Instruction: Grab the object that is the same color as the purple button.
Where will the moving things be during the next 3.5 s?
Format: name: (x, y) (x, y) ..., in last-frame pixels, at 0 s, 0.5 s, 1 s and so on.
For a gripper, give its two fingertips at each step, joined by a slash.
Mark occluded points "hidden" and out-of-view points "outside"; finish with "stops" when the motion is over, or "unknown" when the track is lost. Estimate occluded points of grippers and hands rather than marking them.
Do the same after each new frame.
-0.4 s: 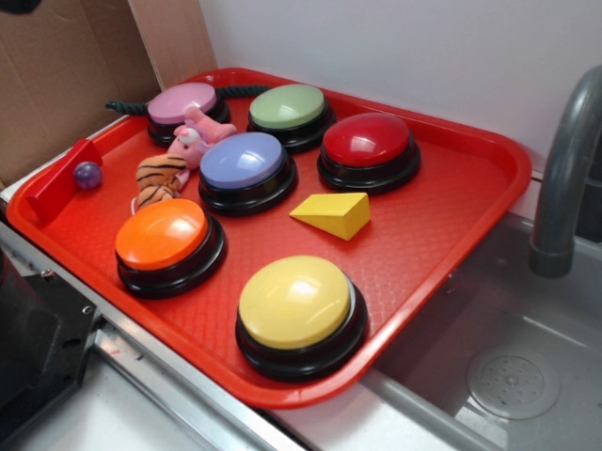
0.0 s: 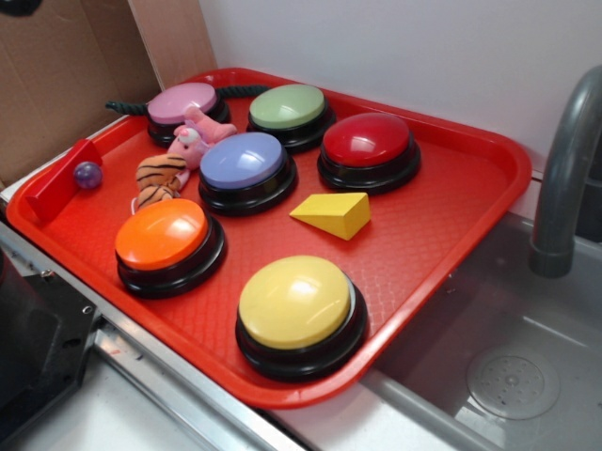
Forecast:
purple marble: (87, 175) (87, 175) (87, 175) (87, 175) (89, 175) (88, 175) (92, 163) (112, 115)
robot's right gripper: outside/(30, 11) (9, 44)/(76, 37) (33, 113)/(107, 88) (45, 156)/(112, 127) (61, 187)/(116, 154) (60, 203)/(108, 168) (73, 191)/(109, 171) (96, 132)/(140, 121)

